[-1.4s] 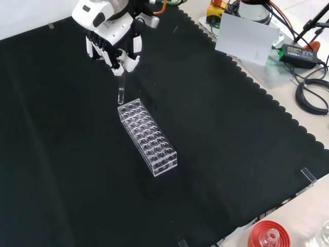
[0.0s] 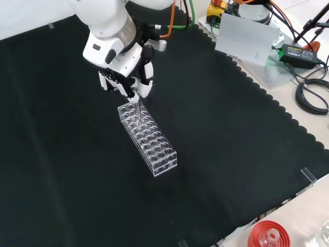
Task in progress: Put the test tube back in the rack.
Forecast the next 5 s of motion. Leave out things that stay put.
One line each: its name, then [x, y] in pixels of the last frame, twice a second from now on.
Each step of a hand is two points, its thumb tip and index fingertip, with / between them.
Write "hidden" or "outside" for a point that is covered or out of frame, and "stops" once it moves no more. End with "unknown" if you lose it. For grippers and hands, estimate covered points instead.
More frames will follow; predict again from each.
clear test tube: [138, 109] [141, 115] [141, 116] [139, 117] [136, 119] [137, 120] [138, 122] [139, 125] [139, 128] [139, 130] [140, 132]
white and black robot hand: [142, 94]/[135, 100] [145, 100]/[138, 106] [145, 102]/[138, 108] [142, 103]/[135, 110] [140, 105]/[133, 111] [140, 106]/[133, 112] [142, 109]/[135, 115] [143, 112]/[137, 118] [142, 115]/[136, 122] [142, 118]/[135, 125] [142, 120]/[135, 127]

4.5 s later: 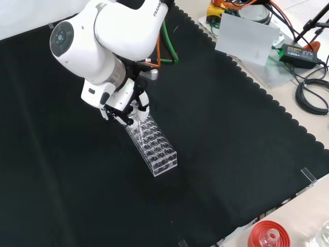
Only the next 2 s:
white and black robot hand: [142, 118]/[135, 125] [142, 120]/[135, 127] [143, 120]/[135, 128] [143, 122]/[117, 142] [146, 112]/[117, 131]

